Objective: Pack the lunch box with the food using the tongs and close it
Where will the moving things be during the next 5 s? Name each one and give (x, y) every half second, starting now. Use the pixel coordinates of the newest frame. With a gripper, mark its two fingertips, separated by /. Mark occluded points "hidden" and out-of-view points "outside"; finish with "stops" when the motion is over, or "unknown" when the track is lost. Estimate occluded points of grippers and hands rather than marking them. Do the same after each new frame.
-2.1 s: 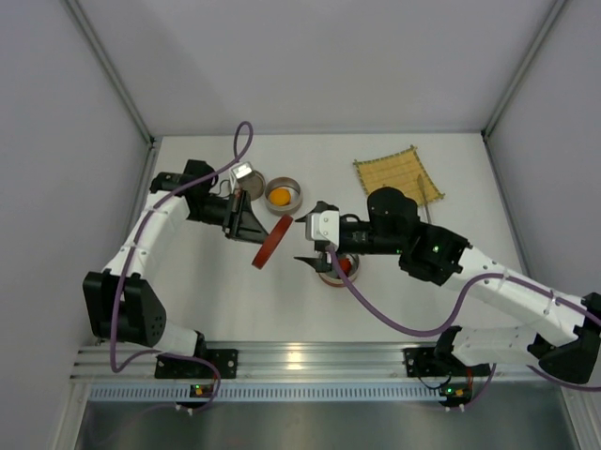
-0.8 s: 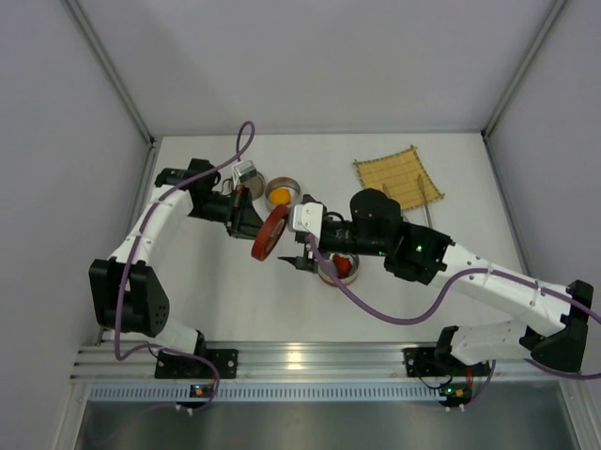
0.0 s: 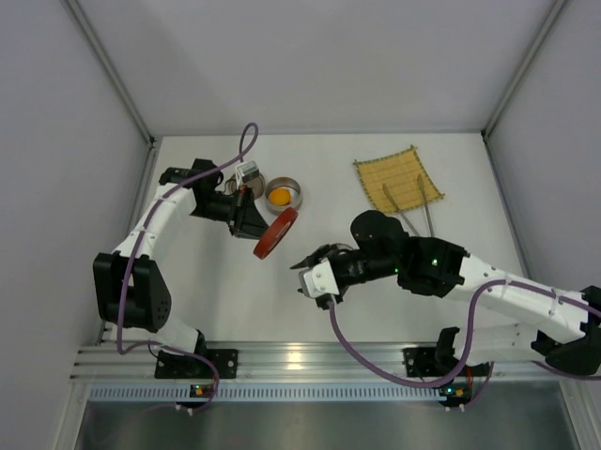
red round lid: (275, 233) (275, 233) (275, 236) (275, 239) (273, 240) (275, 245) (277, 249) (277, 247) (276, 248) stops
robot's left gripper: (276, 237)/(276, 237) (276, 237)/(276, 237) (276, 239)/(276, 239) (276, 243)/(276, 243) (276, 244)/(276, 244) (277, 246)/(277, 246) (278, 247)/(278, 247) stops
robot's right gripper: (298, 288)/(291, 269) (297, 275)/(295, 248) (294, 264)/(295, 231) (288, 260)/(290, 227) (284, 261)/(287, 224) (281, 264)/(281, 231) (296, 282)/(292, 268) (303, 270)/(302, 247) (291, 262)/(292, 235) (287, 263)/(289, 232) (286, 273)/(283, 248)

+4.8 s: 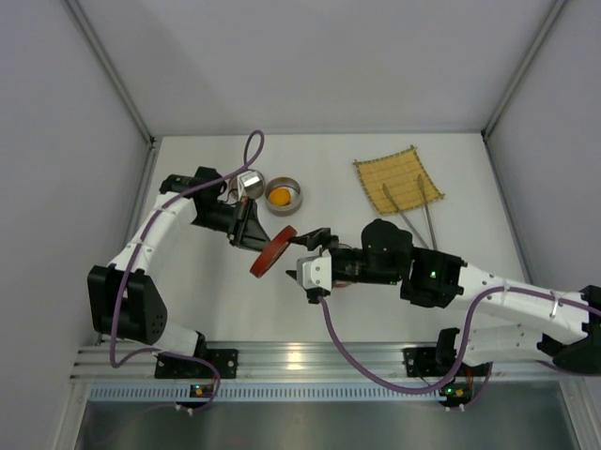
red round lid: (273, 251) (275, 253) (277, 247) (279, 235) (275, 229) (272, 229) (274, 236) (302, 228) (327, 244) (335, 254) (339, 260)
robot's left gripper: (278, 251)/(278, 251) (279, 252)/(278, 252) (279, 249)/(279, 249) (282, 227)/(282, 227) (279, 227)/(279, 227) (278, 232)/(278, 232) (277, 238)/(276, 238) (257, 223)/(255, 224) (226, 229)/(247, 239) (216, 242)/(241, 245) (215, 242)/(241, 244)
robot's right gripper: (286, 270)/(285, 241) (287, 288)/(283, 272) (294, 277)/(296, 240) (284, 270)/(289, 233) (269, 262)/(275, 237) (270, 243)/(271, 240) (278, 243)/(279, 240) (304, 227)/(305, 225) (332, 232)/(332, 230) (336, 248)/(336, 247) (339, 253)/(339, 252)

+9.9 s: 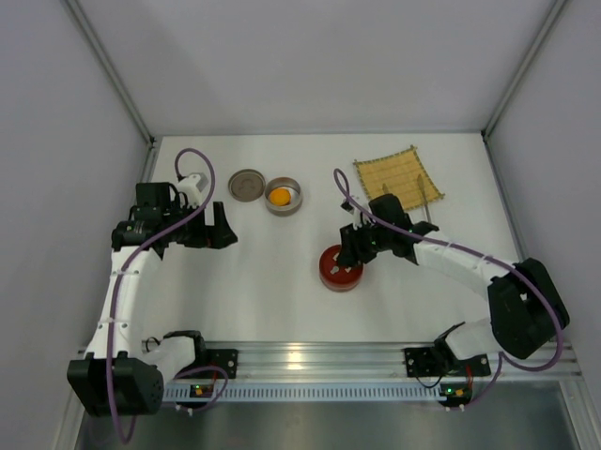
red round lid: (341, 265) (344, 263) (344, 263) (344, 268) (346, 278) (344, 290) (343, 295) stops
round steel container with red food: (340, 272) (343, 269) (343, 269) (344, 274) (345, 284) (343, 295) (342, 301) stops
taupe round lid: (247, 185) (247, 185) (247, 185) (247, 185) (247, 185) (247, 185) (246, 186) (240, 182) (239, 180) (253, 196) (252, 205)
robot's left gripper: (208, 236)/(236, 238) (208, 235)/(236, 237) (208, 235)/(236, 237) (211, 230)/(238, 232) (210, 205)/(236, 202) (216, 192)/(237, 188) (221, 188)/(229, 187) (220, 197)/(221, 197) (225, 180)/(225, 180) (249, 201)/(249, 201) (253, 216)/(253, 216)
robot's right gripper: (338, 262)/(346, 257) (341, 260)/(351, 252) (344, 239)/(349, 235) (343, 245)/(351, 238) (349, 257)/(351, 255) (351, 268)/(362, 255) (346, 254)/(362, 235) (340, 228)/(358, 208) (316, 215)/(331, 198) (286, 226)/(292, 201) (279, 208)/(280, 179)

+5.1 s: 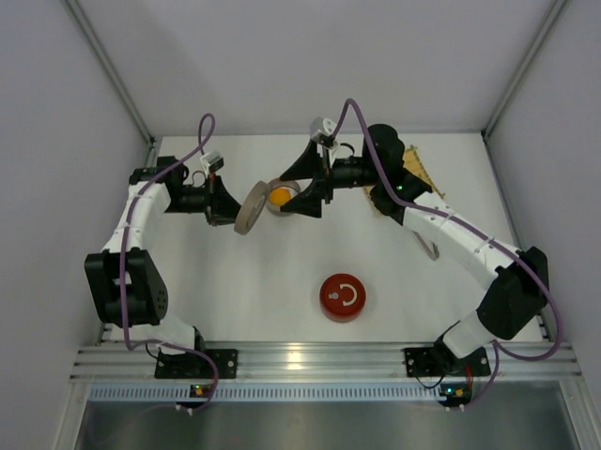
robot's right gripper: (279, 208)/(279, 180) (265, 222)/(260, 190) (278, 224)/(277, 196) (280, 230)/(279, 202) (267, 224)/(268, 197) (263, 223)/(264, 197) (267, 226)/(266, 216) (265, 242)/(264, 227) (264, 235)/(269, 207) (245, 237)/(253, 208) (252, 216)/(255, 207)

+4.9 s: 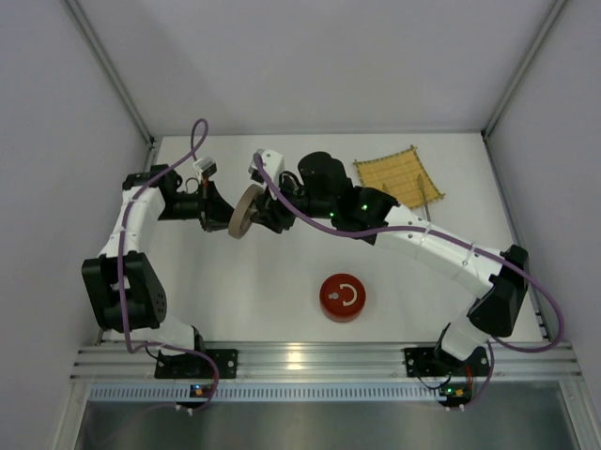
taupe round lid: (246, 211) (240, 209) (240, 213) (240, 213) (254, 205) (304, 189) (320, 195) (330, 202) (332, 205) hidden (332, 204)
robot's left gripper: (248, 220)/(247, 220) (246, 221)/(246, 221) (246, 221)/(246, 221) (245, 220)/(245, 220) (245, 224)/(244, 214) (223, 206)/(231, 201) (256, 185)/(277, 212) (315, 206)/(320, 223) (334, 215)/(337, 229) (331, 215)/(333, 223) (328, 219)/(328, 220)
robot's right gripper: (250, 219)/(256, 206) (251, 217)/(251, 216) (246, 217)/(248, 210) (245, 217)/(246, 212) (247, 214)/(248, 213) (311, 189)/(312, 189) (332, 190)/(333, 190) (332, 210)/(333, 211) stops

